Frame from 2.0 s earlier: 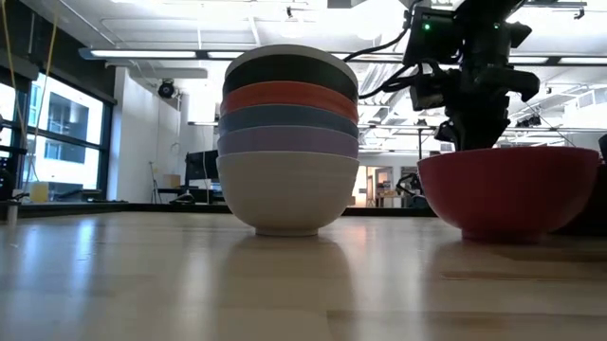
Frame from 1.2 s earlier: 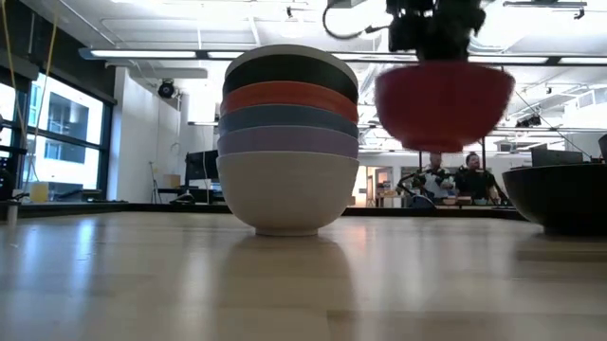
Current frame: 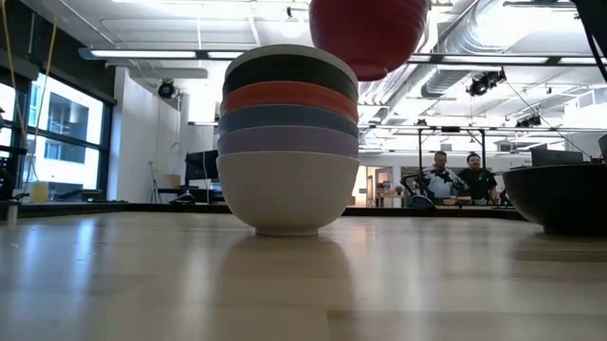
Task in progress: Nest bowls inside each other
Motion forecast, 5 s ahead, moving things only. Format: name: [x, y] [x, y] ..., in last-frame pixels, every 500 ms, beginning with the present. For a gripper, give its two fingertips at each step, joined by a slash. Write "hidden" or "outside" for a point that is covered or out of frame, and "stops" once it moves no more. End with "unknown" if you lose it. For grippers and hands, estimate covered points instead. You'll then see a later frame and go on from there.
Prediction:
red bowl: [369, 28] [364, 26] [340, 21] [317, 16] [300, 18] [290, 29] [288, 53] [291, 68] [293, 70] [290, 73] [287, 76]
robot's left gripper: outside outside/[154, 10] outside/[146, 10] outside/[135, 8] [138, 9]/[137, 10] outside outside outside outside outside outside
robot's right gripper: [360, 44]/[360, 44] [355, 44]/[355, 44] [341, 62]/[341, 62] [321, 44]/[321, 44] [307, 54]/[307, 54] [299, 53]/[299, 53] [302, 81]/[302, 81] [307, 97]/[307, 97] [305, 104]/[305, 104] [297, 98]/[298, 102] [343, 54]/[345, 65]

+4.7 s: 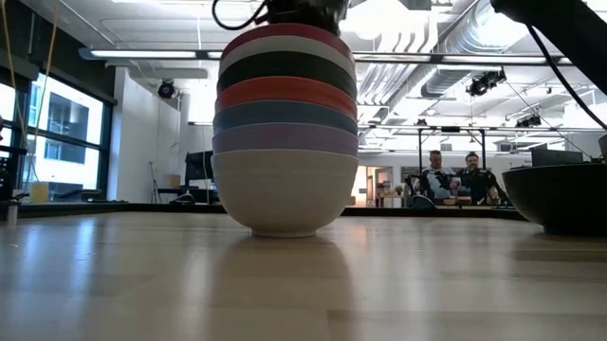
black bowl: [573, 199] [573, 199] [573, 199] [573, 199] [573, 199] [574, 198] [578, 196] [581, 195] [568, 195] [547, 197] [498, 190]
robot's right gripper: [294, 70]/[297, 79] [372, 61]/[375, 68] [438, 97]/[445, 98] [520, 136]/[528, 133] [545, 157]/[545, 155] [528, 167]/[526, 165] [527, 169]/[523, 168] [524, 172]/[521, 173] [537, 185]/[534, 186] [527, 188]/[527, 188] [498, 190]/[498, 190]

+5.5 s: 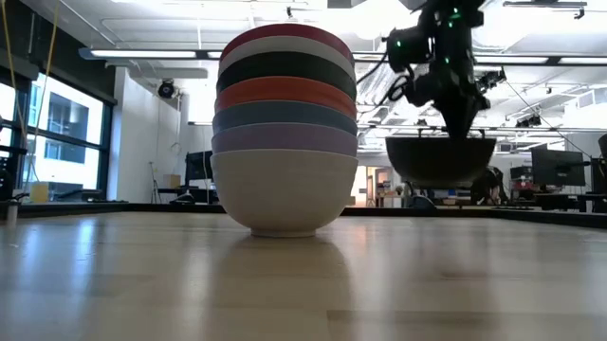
red bowl: [287, 76] [287, 76] [287, 76] [287, 76] [287, 76] [299, 76] [310, 77] [311, 75] [307, 73] [294, 68] [294, 68]
black bowl: [440, 162] [424, 74] [364, 30] [312, 11] [303, 30] [308, 53] [314, 61] [313, 62] [310, 56] [297, 58] [297, 58]
cream bowl: [285, 192] [285, 192] [285, 192] [285, 192] [285, 192] [289, 190] [300, 192] [300, 192] [297, 191] [282, 190] [282, 190]
purple bowl: [285, 165] [285, 165] [285, 165] [285, 165] [285, 165] [290, 163] [300, 164] [300, 164] [297, 163] [282, 161] [282, 161]
blue bowl: [285, 143] [285, 143] [285, 143] [285, 143] [285, 143] [292, 142] [302, 145] [301, 144] [298, 143] [284, 139] [284, 139]
orange bowl: [286, 122] [286, 122] [286, 122] [286, 122] [286, 122] [294, 121] [303, 123] [303, 122] [300, 121] [285, 117] [285, 117]
dark green bowl: [286, 99] [286, 99] [286, 99] [286, 99] [286, 99] [296, 99] [306, 101] [306, 100] [303, 98] [288, 94] [288, 94]
light gray bowl: [287, 86] [287, 86] [287, 86] [287, 86] [287, 86] [298, 86] [308, 88] [309, 87] [305, 85] [291, 80] [291, 80]
robot's left gripper: outside outside outside outside [140, 8]/outside [143, 2]/outside outside stops
robot's right gripper: [456, 147]/[456, 147] [450, 87]/[450, 87] [391, 50]/[391, 50] [345, 42]/[345, 42] [341, 64]/[341, 64] [348, 80]/[348, 80] [356, 89]/[356, 89] [356, 89]/[356, 89] [351, 87]/[351, 87] [332, 75]/[338, 82] [334, 71]/[341, 83]

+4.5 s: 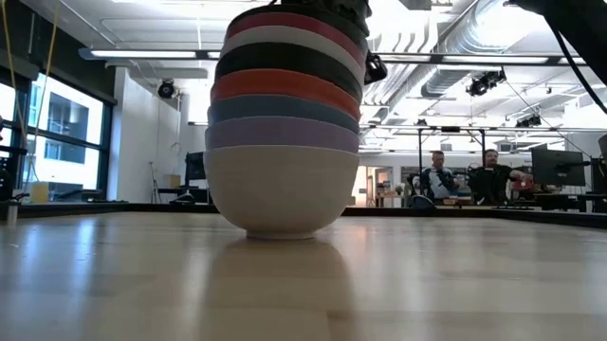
dark gray bowl: [605, 152] [605, 152] [605, 152] [605, 152] [605, 152] [605, 152] [605, 152] [605, 152] [605, 152] [602, 159] [590, 99]
robot's left gripper: outside outside outside outside outside outside outside outside outside [127, 5]/outside [129, 3]/outside
robot's right gripper: [332, 75]/[338, 82] [334, 71]/[341, 83] [342, 23]/[347, 36] outside/[404, 6] [585, 33]/[574, 46] outside outside outside outside outside outside

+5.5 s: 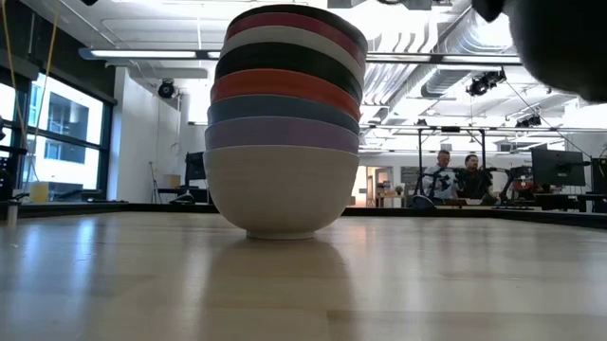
dark gray bowl: [579, 40] [450, 11] [366, 1] [338, 8] [327, 19] [321, 14] [317, 16] [309, 30] [308, 40] stops
robot's right gripper: outside outside [376, 19]/[376, 19] [349, 35]/[349, 35] [343, 54]/[343, 54] [336, 38]/[336, 38] [330, 39]/[330, 39] [319, 46]/[319, 46] [328, 64]/[328, 64] [329, 65]/[329, 65] [324, 73]/[324, 73]

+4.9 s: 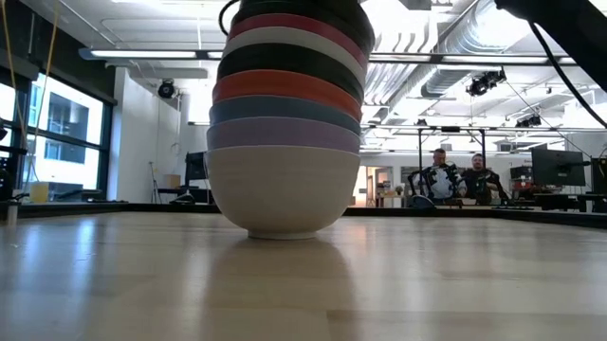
robot's left gripper: outside outside outside [97, 15]/outside [98, 15]/outside outside outside outside outside outside outside
robot's right gripper: [324, 70]/[324, 70] [326, 78]/[326, 78] [326, 78]/[326, 78] [326, 77]/[326, 77] [325, 71]/[327, 81] [320, 30]/[321, 46] outside outside outside outside outside

